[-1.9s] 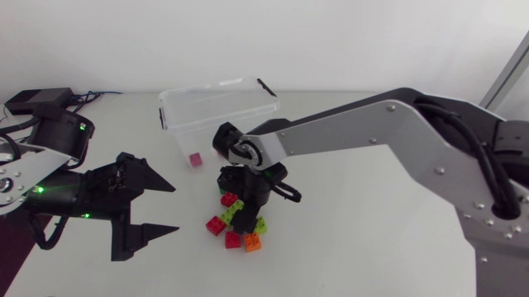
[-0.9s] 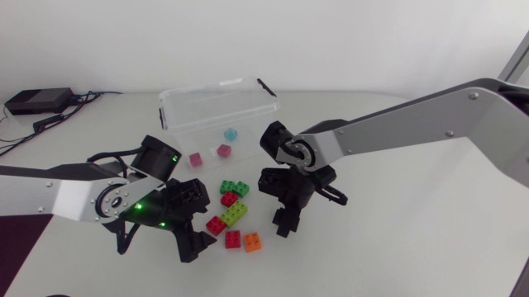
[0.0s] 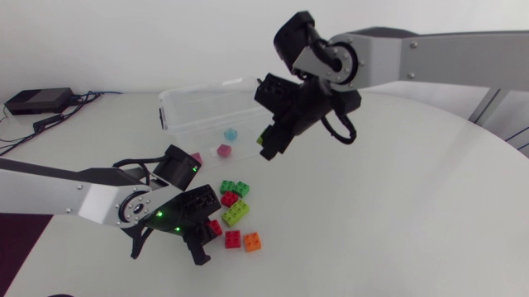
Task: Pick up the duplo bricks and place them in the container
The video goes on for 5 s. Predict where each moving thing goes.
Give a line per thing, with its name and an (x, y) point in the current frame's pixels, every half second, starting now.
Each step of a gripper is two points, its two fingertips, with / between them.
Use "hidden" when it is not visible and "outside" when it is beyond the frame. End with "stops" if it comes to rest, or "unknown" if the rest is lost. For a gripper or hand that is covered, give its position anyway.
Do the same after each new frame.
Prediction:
lime green brick: (264, 139) (246, 96) (241, 100) (249, 125) (252, 134) hidden hidden (252, 134) stops
red brick: (213, 229) (198, 202) (181, 123) (191, 98) (208, 140) stops
orange brick: (252, 242) (252, 242) (252, 242) (252, 242) (252, 242) (252, 242) (252, 243) (258, 225) (270, 187) (264, 120) (251, 94)
red brick: (233, 239) (233, 239) (233, 239) (233, 239) (233, 239) (233, 239) (233, 239) (233, 239) (233, 239) (232, 240) (218, 210)
robot's left gripper: (210, 229)/(214, 240) (196, 203)/(201, 215) (179, 126)/(188, 135) (188, 92)/(197, 97) (187, 94)/(208, 106) (176, 140)/(192, 170) (193, 186)/(200, 224) (214, 214)/(215, 257) (229, 233)/(228, 272) (239, 237)/(240, 258) (224, 213)/(225, 226)
robot's right gripper: (265, 150)/(272, 141) (247, 106)/(255, 100) (236, 102)/(249, 92) (247, 120)/(270, 101) (259, 241)/(268, 204) (256, 268)/(256, 232) (255, 262)/(254, 233) (259, 245)/(259, 233) (271, 196)/(273, 184) (263, 127)/(269, 117) (247, 102)/(254, 96)

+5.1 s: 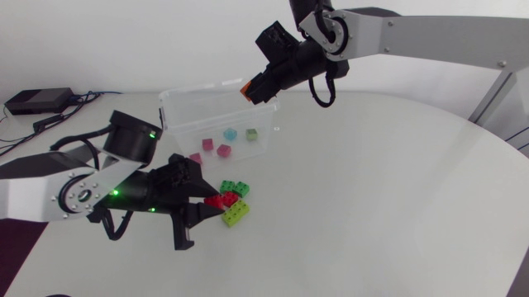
red brick: (207, 144) (207, 144) (207, 144) (211, 144) (224, 142) stops
orange brick: (248, 91) (246, 100) (243, 146) (241, 146) (241, 146) hidden hidden hidden (241, 146) stops
red brick: (214, 203) (192, 139) (187, 98) (191, 105) (197, 150) (197, 150) (197, 150) (197, 150) (197, 150) hidden hidden
green brick: (241, 189) (241, 189) (241, 189) (241, 189) (241, 189) hidden hidden hidden (251, 145) (254, 116) (247, 82)
robot's left gripper: (221, 203)/(223, 217) (195, 131)/(202, 141) (191, 96)/(200, 101) (193, 92)/(202, 96) (170, 75)/(197, 86) (174, 143)/(196, 168) (175, 172)/(193, 202) (173, 176)/(190, 209) (206, 216)/(217, 251) (223, 208)/(238, 235) (228, 216)/(234, 226)
robot's right gripper: (246, 98)/(254, 92) (245, 95)/(254, 89) (241, 111)/(262, 94) (238, 163)/(257, 140) (240, 195)/(255, 173) (242, 199)/(257, 178) (241, 199)/(254, 180) (241, 197)/(248, 187) (254, 165)/(260, 158) (254, 126)/(261, 120) (245, 86)/(254, 81)

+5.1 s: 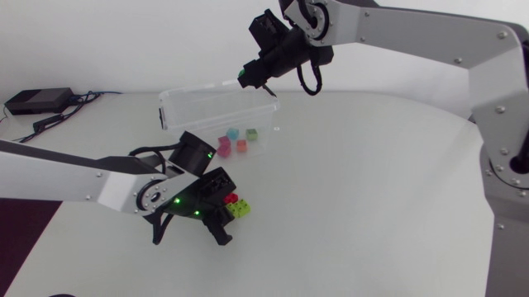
red brick: hidden (197, 150) (197, 150) (197, 150) (195, 153) (196, 162) (196, 162) (196, 162) (196, 162) hidden hidden
green brick: (245, 75) (243, 137) (242, 138) (242, 138) hidden (239, 141) hidden hidden (239, 141) stops
lime green brick: (232, 211) (206, 157) (198, 97) (207, 94) (210, 133) (202, 150) (202, 150) (202, 150) (202, 150) hidden hidden
lime green brick: (242, 207) (241, 208) (241, 208) (241, 208) (241, 208) hidden (241, 209) (248, 198) (264, 169) (261, 113) (252, 92)
red brick: hidden hidden (195, 160) (195, 160) (197, 163) (199, 172) (199, 172) (199, 172) hidden hidden hidden
robot's left gripper: (226, 213)/(232, 223) (203, 159)/(211, 168) (195, 102)/(205, 108) (204, 99)/(213, 102) (199, 105)/(221, 112) (179, 96)/(207, 107) (157, 87)/(189, 101) (167, 144)/(194, 164) (194, 187)/(216, 210) (216, 189)/(239, 209) (222, 201)/(235, 213)
robot's right gripper: (244, 85)/(253, 80) (234, 103)/(251, 93) (241, 102)/(262, 90) (242, 140)/(264, 122) (235, 203)/(255, 181) (231, 206)/(250, 185) (233, 218)/(251, 199) (239, 215)/(246, 207) (263, 181)/(271, 174) (258, 119)/(268, 113) (249, 94)/(258, 90)

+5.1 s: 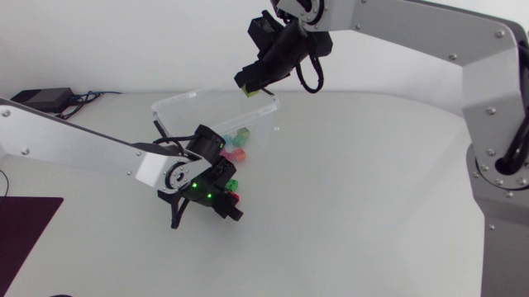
lime green brick: hidden hidden (200, 152) (196, 155) (192, 158) stops
lime green brick: (250, 88) (248, 126) (246, 149) hidden hidden hidden hidden hidden hidden hidden (246, 149)
red brick: (231, 198) (198, 139) (184, 110) (201, 127) (218, 144) hidden hidden (218, 142) stops
green brick: (231, 186) (230, 186) (230, 186) (230, 186) (230, 186) hidden (231, 186) (240, 190) (236, 172) (232, 154) (229, 140)
robot's left gripper: (224, 203)/(233, 211) (197, 153)/(207, 160) (177, 100)/(188, 105) (194, 98)/(204, 102) (161, 72)/(190, 84) (120, 93)/(153, 107) (92, 92)/(129, 108) (81, 98)/(119, 115) (77, 119)/(117, 134) (83, 134)/(126, 148) (70, 137)/(117, 152)
robot's right gripper: (248, 94)/(257, 90) (238, 101)/(259, 92) (233, 121)/(257, 104) (235, 186)/(252, 165) (228, 195)/(242, 175) (227, 197)/(241, 177) (230, 193)/(237, 182) (240, 195)/(245, 187) (226, 125)/(234, 117) (221, 102)/(230, 95) (228, 94)/(254, 75)

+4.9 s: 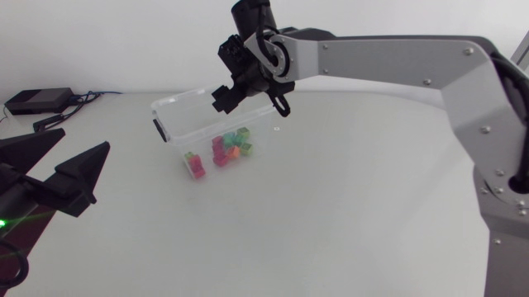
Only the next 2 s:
robot's left gripper: (69, 134)/(116, 150) (69, 138)/(116, 152) (63, 146)/(112, 160) (63, 155)/(113, 170) (68, 166)/(117, 181)
robot's right gripper: (222, 102)/(245, 85) (282, 60)/(319, 39) (344, 83)/(389, 61) (388, 115)/(440, 94) (413, 145)/(470, 129)

